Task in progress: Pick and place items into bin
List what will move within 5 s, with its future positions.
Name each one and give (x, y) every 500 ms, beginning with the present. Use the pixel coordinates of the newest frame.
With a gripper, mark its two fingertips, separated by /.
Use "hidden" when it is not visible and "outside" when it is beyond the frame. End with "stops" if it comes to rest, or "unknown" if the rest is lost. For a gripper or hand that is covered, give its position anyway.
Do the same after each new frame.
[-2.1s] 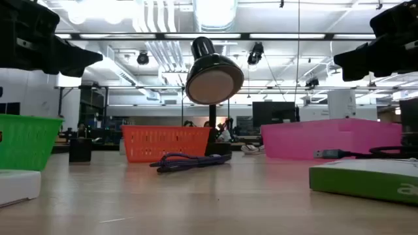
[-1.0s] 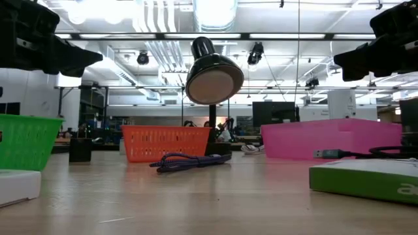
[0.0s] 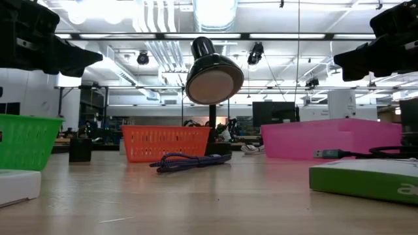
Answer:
robot's left gripper: (97, 60)/(97, 60) (97, 60)/(97, 60) (97, 60)/(97, 60) (97, 60)/(97, 60) (97, 60)/(97, 60) (97, 60)/(97, 60) (97, 60)/(97, 60) (97, 56)/(97, 56) (98, 45)/(98, 45) (99, 35)/(96, 32) (99, 22)/(94, 18)
robot's right gripper: (333, 61)/(333, 61) (333, 61)/(333, 61) (334, 61)/(333, 61) (333, 61)/(333, 61) (333, 61)/(333, 61) (333, 61)/(333, 61) (333, 61)/(333, 61) (333, 57)/(333, 57) (333, 33)/(332, 33) (330, 23)/(325, 28) (333, 2)/(328, 8)

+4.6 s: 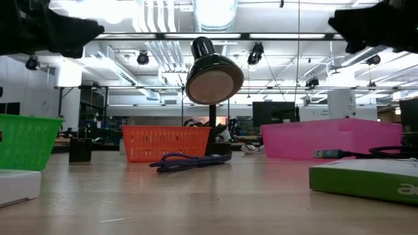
robot's left gripper: (100, 30)/(95, 26) (98, 17)/(93, 12) (99, 22)/(94, 17) stops
robot's right gripper: (332, 13)/(327, 20) (330, 2)/(324, 9) (299, 4)/(294, 12) (301, 10)/(293, 19) (315, 46)/(308, 54) (328, 69)/(321, 76) (373, 73)/(360, 84) (394, 93)/(378, 102) (403, 126)/(384, 130) (410, 151)/(390, 151) (396, 153)/(378, 154)

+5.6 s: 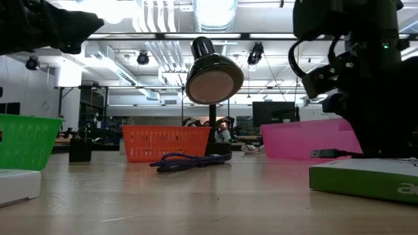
black USB cable: (387, 153) (387, 153) (388, 153) (393, 152) (388, 142) (389, 119) (371, 104) (354, 88) (340, 79) (342, 97) (344, 113)
robot's right gripper: (392, 165)/(375, 162) (394, 169)/(377, 166) (391, 169)/(381, 167) (396, 169)/(394, 169) (393, 156)/(391, 157) (396, 131)/(394, 131) (372, 104)/(371, 104) (342, 88)/(341, 87) (327, 87)/(327, 86) (333, 104)/(333, 104) (339, 116)/(339, 115)

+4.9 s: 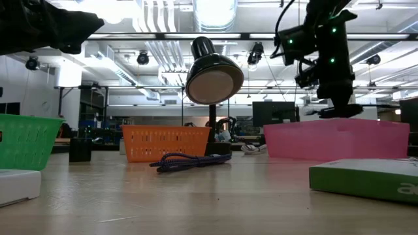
black USB cable: (344, 111) (343, 120) (341, 130) (339, 141) (338, 145) hidden hidden hidden hidden hidden hidden
robot's right gripper: (340, 114)/(340, 114) (342, 121)/(343, 121) (345, 128)/(345, 128) (343, 136)/(344, 135) (342, 136)/(343, 134) (340, 136)/(342, 132) (335, 132)/(338, 129) (339, 133)/(339, 131) (346, 108)/(342, 109) outside outside

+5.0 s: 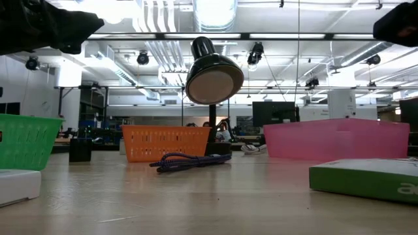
robot's right gripper: outside outside outside outside outside outside outside outside outside outside (369, 67)/(364, 68)

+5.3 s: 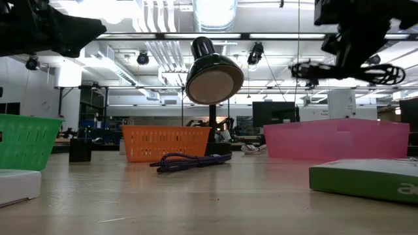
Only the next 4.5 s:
bundled black cord: (348, 72) (346, 102) (345, 112) (347, 118) (347, 127) hidden hidden hidden hidden hidden
robot's right gripper: (341, 80)/(339, 81) (334, 110)/(334, 110) (335, 119)/(336, 118) (335, 130)/(336, 130) (337, 137)/(337, 136) (342, 136)/(342, 134) (321, 113)/(319, 112) (282, 99)/(278, 96) (267, 91)/(265, 84) (260, 96)/(258, 90)

